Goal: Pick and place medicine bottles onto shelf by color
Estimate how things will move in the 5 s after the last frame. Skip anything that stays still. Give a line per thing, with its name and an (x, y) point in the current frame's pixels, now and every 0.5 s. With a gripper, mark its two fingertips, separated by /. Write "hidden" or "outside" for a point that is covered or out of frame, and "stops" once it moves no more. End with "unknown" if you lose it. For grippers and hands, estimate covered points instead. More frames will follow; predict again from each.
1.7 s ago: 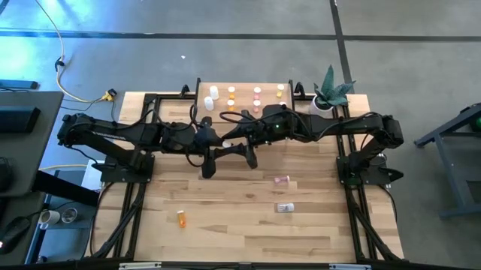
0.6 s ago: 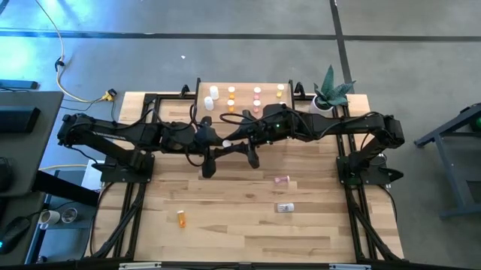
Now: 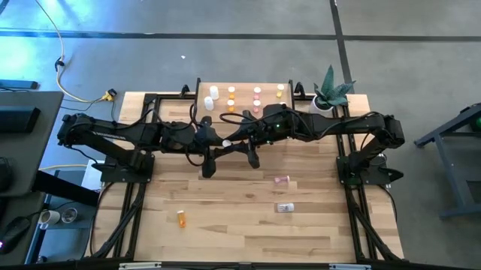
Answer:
yellow pill bottle with white cap: (227, 146) (228, 144) (235, 137) (250, 120) (286, 99) (292, 103) (287, 113) (281, 120) (281, 119) (282, 117) (282, 114)
robot's left gripper: (233, 146)/(234, 150) (231, 144)/(232, 154) (227, 135)/(229, 146) (218, 122)/(220, 134) (214, 117)/(216, 130) (212, 113)/(216, 125) (208, 105)/(214, 116) stops
robot's right gripper: (225, 148)/(225, 143) (225, 148)/(225, 142) (231, 141)/(231, 136) (247, 121)/(248, 116) (281, 98)/(284, 93) (297, 95)/(300, 91) (284, 115)/(286, 111) (278, 119)/(280, 115) (281, 113)/(283, 110) stops

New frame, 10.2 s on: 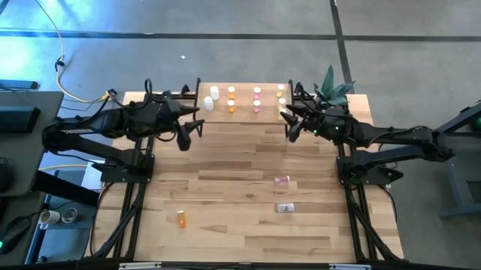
white bottle with printed label: (286, 208) (286, 208) (286, 208) (286, 208) hidden hidden hidden hidden (233, 162) (230, 157) (225, 148)
robot's left gripper: (200, 109)/(205, 120) (194, 123)/(197, 133) (195, 123)/(198, 134) (195, 125)/(199, 136) (196, 127)/(199, 138) (196, 127)/(199, 138) (196, 129)/(199, 140) (197, 137)/(199, 146) (196, 140)/(199, 145) (206, 144)/(209, 147) (214, 148)/(217, 147)
robot's right gripper: (280, 112)/(285, 106) (279, 128)/(284, 122) (283, 174)/(286, 168) (290, 198)/(290, 187) (289, 210)/(288, 199) (289, 212)/(289, 202) (291, 214)/(291, 209) (265, 202)/(265, 196) (241, 171)/(240, 164) (235, 153)/(233, 147) (229, 143)/(226, 139)

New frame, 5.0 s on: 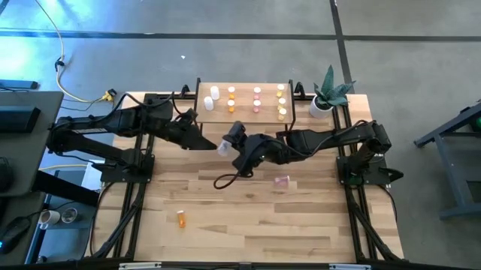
white bottle with printed label: (225, 147) (221, 146) (218, 143) (218, 143) (218, 139) (216, 126) (215, 112) (213, 103) (211, 95) stops
robot's left gripper: (214, 148)/(217, 147) (214, 148)/(217, 147) (218, 146)/(220, 144) (220, 147)/(222, 146) (220, 147)/(221, 147) (220, 140)/(221, 141) (219, 119)/(221, 122) (215, 99)/(218, 105) (212, 93)/(215, 99) stops
robot's right gripper: (228, 143)/(225, 139) (222, 140)/(219, 136) (219, 138)/(216, 134) (219, 138)/(216, 134) (220, 137)/(217, 133) (224, 129)/(222, 120) (239, 98)/(244, 88) (235, 87)/(244, 79) (224, 78)/(232, 70) (220, 76)/(225, 67) (217, 86)/(219, 74)

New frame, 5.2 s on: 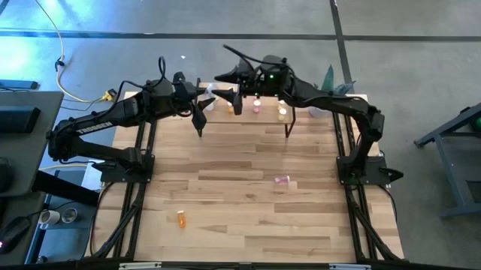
white bottle with printed label: (210, 93) (211, 92) (211, 91) (211, 91) (211, 91) (213, 89) (215, 88) (217, 87) stops
robot's left gripper: (211, 90)/(215, 98) (212, 88)/(215, 96) (212, 88)/(215, 95) (212, 88)/(215, 95) (211, 88)/(215, 96) (205, 91)/(211, 102) (186, 87)/(195, 98) (187, 89)/(195, 98) (188, 93)/(197, 99) (193, 98)/(202, 102) (196, 97)/(206, 101)

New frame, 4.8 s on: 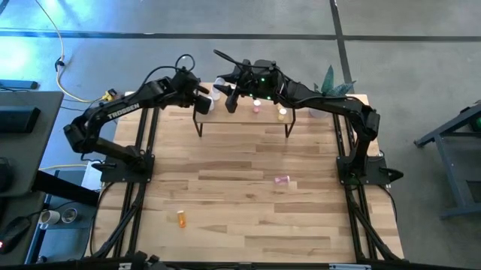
white bottle with printed label: (218, 86) (219, 83) (219, 85) (219, 85) (219, 85) (219, 85) (220, 87) (221, 94) (223, 103) (222, 108) (218, 111)
robot's left gripper: (194, 98)/(204, 102) (198, 98)/(207, 102) (195, 94)/(204, 98) (197, 96)/(203, 99) (201, 100)/(206, 103) (205, 100)/(210, 103) (205, 100)/(210, 103) (192, 84)/(198, 88) (175, 81)/(180, 86) (171, 83)/(174, 88) (171, 84)/(175, 89)
robot's right gripper: (215, 85)/(217, 79) (215, 83)/(218, 77) (216, 84)/(219, 78) (216, 84)/(219, 78) (216, 84)/(219, 78) (216, 84)/(219, 78) (216, 84)/(219, 79) (216, 96)/(218, 90) (218, 101)/(222, 96) (221, 117)/(225, 113) (213, 108)/(217, 104)

